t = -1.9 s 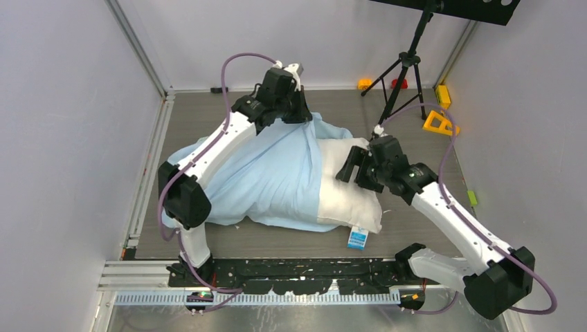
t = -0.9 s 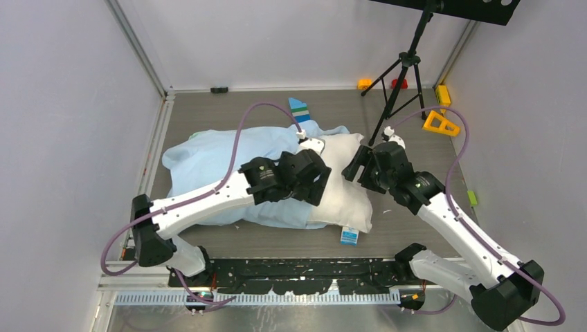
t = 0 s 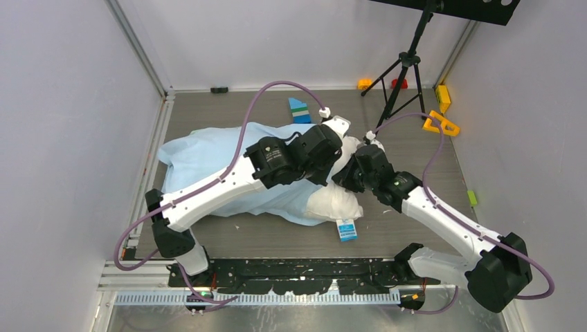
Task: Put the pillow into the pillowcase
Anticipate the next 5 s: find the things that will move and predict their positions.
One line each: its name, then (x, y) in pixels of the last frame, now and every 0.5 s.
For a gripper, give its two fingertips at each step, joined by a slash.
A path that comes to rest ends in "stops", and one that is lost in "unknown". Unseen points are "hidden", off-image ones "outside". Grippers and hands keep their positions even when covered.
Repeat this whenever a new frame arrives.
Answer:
white pillow: (273, 174) (282, 170) (289, 157) (288, 150) (287, 151) (290, 152) (292, 153) (293, 154) (293, 153) (294, 152) (315, 128)
light blue pillowcase: (241, 172) (249, 176) (254, 162) (251, 160) (250, 161) (255, 164) (260, 167) (264, 170) (265, 171) (267, 172) (298, 149)
robot's left gripper: (327, 173)/(328, 173) (323, 144)/(324, 144) (290, 95)/(291, 95) (288, 91)/(289, 91) (289, 91)/(290, 91) (289, 92)/(290, 92) (298, 132)/(300, 132) (284, 125)/(295, 124) (283, 118)/(310, 122) (274, 110)/(276, 110) (283, 83)/(284, 83)
robot's right gripper: (333, 180)/(334, 180) (335, 158)/(339, 160) (377, 126)/(399, 139) (376, 161)/(391, 178) (344, 164)/(354, 181) (331, 161)/(331, 162) (346, 117)/(346, 117) (352, 128)/(352, 128) (350, 128)/(350, 128) (355, 124)/(355, 124) (377, 61)/(377, 61)

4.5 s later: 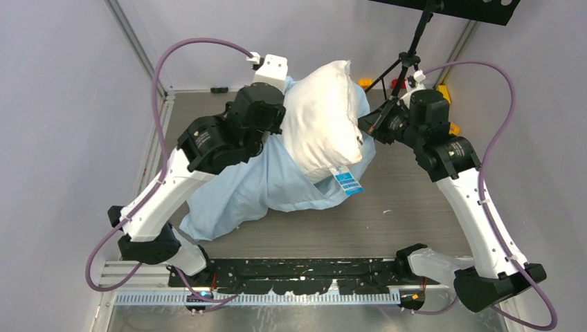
white pillow: (295, 150) (316, 126) (338, 101) (330, 92) (324, 84) (297, 81) (280, 93) (267, 109) (253, 125) (245, 172) (239, 184)
light blue pillowcase: (268, 171) (301, 147) (335, 123) (334, 112) (328, 100) (302, 93) (280, 101) (260, 114) (240, 127) (229, 167) (227, 179)
robot's left gripper: (272, 107)/(274, 107) (282, 78)/(283, 78) (277, 29)/(278, 30) (277, 14)/(279, 14) (321, 26)/(322, 26) outside (324, 21)/(325, 21) outside (239, 6)/(240, 6) (319, 152)/(319, 152) (307, 196)/(312, 196)
robot's right gripper: (356, 122)/(356, 122) (383, 48)/(383, 48) (458, 8)/(458, 8) outside outside (441, 8)/(441, 8) (415, 24)/(415, 24) (415, 20)/(415, 20) (339, 87)/(339, 87) (313, 191)/(313, 191) (326, 196)/(326, 196)

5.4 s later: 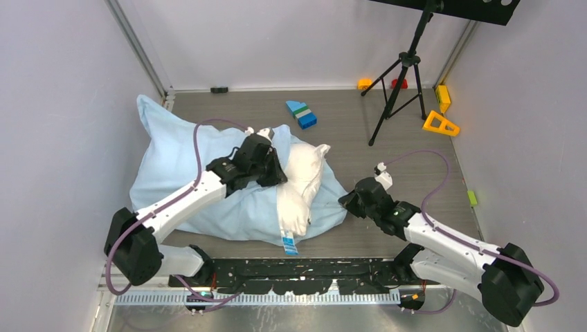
robot's left gripper: (284, 178)/(285, 178) (310, 153)/(333, 161) (311, 165)/(324, 174) (285, 137)/(287, 138) (293, 141)/(295, 141) (297, 142)/(299, 143) (298, 141)/(299, 141) (296, 138)/(298, 139) (297, 138)/(298, 138) (299, 136)/(300, 136) (301, 128)/(302, 128)
robot's right gripper: (342, 200)/(342, 200) (346, 205)/(346, 205) (347, 203)/(347, 203) (350, 205)/(350, 205) (356, 185)/(367, 189) (321, 175)/(331, 176) (304, 177)/(318, 175) (318, 171)/(318, 171) (313, 172)/(322, 171) (293, 170)/(310, 168) (291, 164)/(301, 164)

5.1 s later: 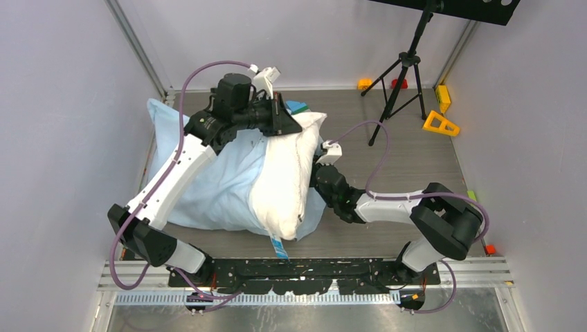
white pillow: (241, 176) (242, 182) (243, 187) (244, 190) (248, 194) (250, 196) (249, 193) (248, 190) (251, 191) (261, 187) (263, 174)
light blue pillowcase: (231, 175) (236, 180) (240, 183) (241, 185) (241, 185) (241, 185) (243, 185) (246, 184) (248, 184) (256, 178) (260, 165)
robot's left gripper: (300, 128)/(301, 128) (290, 146)/(292, 146) (288, 152)/(289, 152) (298, 154)/(303, 156) (315, 169)/(335, 181) (321, 168)/(342, 190) (312, 171)/(313, 172) (298, 160)/(299, 161) (311, 172)/(312, 173) (323, 178)/(324, 179) (319, 170)/(321, 171)
robot's right gripper: (298, 165)/(299, 165) (318, 173)/(318, 173) (331, 178)/(331, 178) (330, 177)/(330, 177) (329, 179)/(329, 179) (328, 180)/(328, 180) (334, 180)/(334, 180) (345, 183)/(345, 183) (342, 179)/(342, 179) (349, 171)/(349, 171) (352, 167)/(352, 167)

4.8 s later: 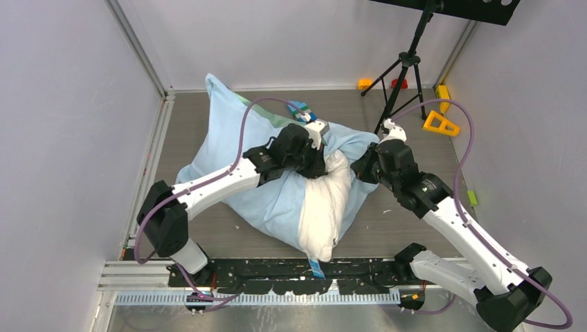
white pillow: (271, 179) (250, 169) (234, 175) (231, 177) (231, 176) (228, 170) (229, 169) stops
light blue pillowcase: (267, 168) (249, 162) (230, 170) (227, 171) (227, 171) (226, 167) (228, 166) stops
robot's left gripper: (323, 171)/(324, 171) (301, 163)/(302, 163) (296, 157)/(297, 157) (297, 154)/(314, 158) (295, 189)/(318, 207) (291, 185)/(292, 186) (302, 181)/(303, 182) (304, 182)/(305, 182) (304, 182)/(305, 182) (304, 181)/(305, 182) (301, 177)/(302, 177)
robot's right gripper: (354, 165)/(354, 165) (343, 172)/(343, 172) (323, 178)/(323, 178) (319, 179)/(319, 179) (319, 174)/(319, 174) (328, 182)/(328, 182) (337, 187)/(338, 187) (329, 178)/(336, 179) (322, 174)/(333, 175) (321, 175)/(333, 175) (330, 177)/(331, 177)

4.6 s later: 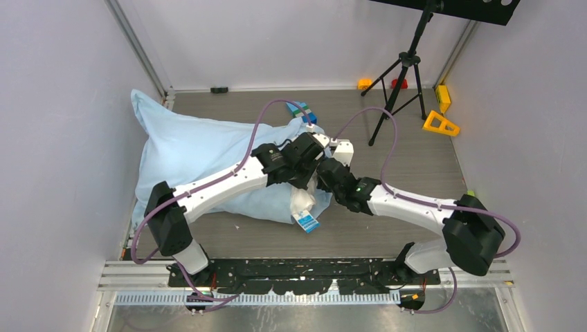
white pillow: (229, 169) (230, 163) (231, 161) (231, 162) (231, 164) (231, 168) (231, 168) (234, 166) (241, 164) stops
light blue pillowcase: (228, 166) (231, 161) (233, 160) (234, 161) (235, 163) (234, 166) (234, 166) (239, 164) (249, 161) stops
robot's left gripper: (304, 181)/(305, 182) (301, 169)/(302, 169) (303, 151)/(304, 151) (305, 159)/(306, 159) (300, 159)/(311, 159) (286, 165)/(303, 165) (276, 168)/(296, 172) (280, 164)/(288, 164) (291, 168)/(293, 168) (292, 175)/(293, 175) (295, 168)/(296, 169)
robot's right gripper: (321, 176)/(334, 176) (330, 179)/(330, 179) (319, 187)/(319, 187) (315, 179)/(315, 179) (314, 164)/(314, 164) (317, 184)/(319, 184) (319, 159)/(333, 159) (320, 175)/(320, 175) (297, 154)/(297, 154) (315, 172)/(318, 172) (317, 160)/(317, 160)

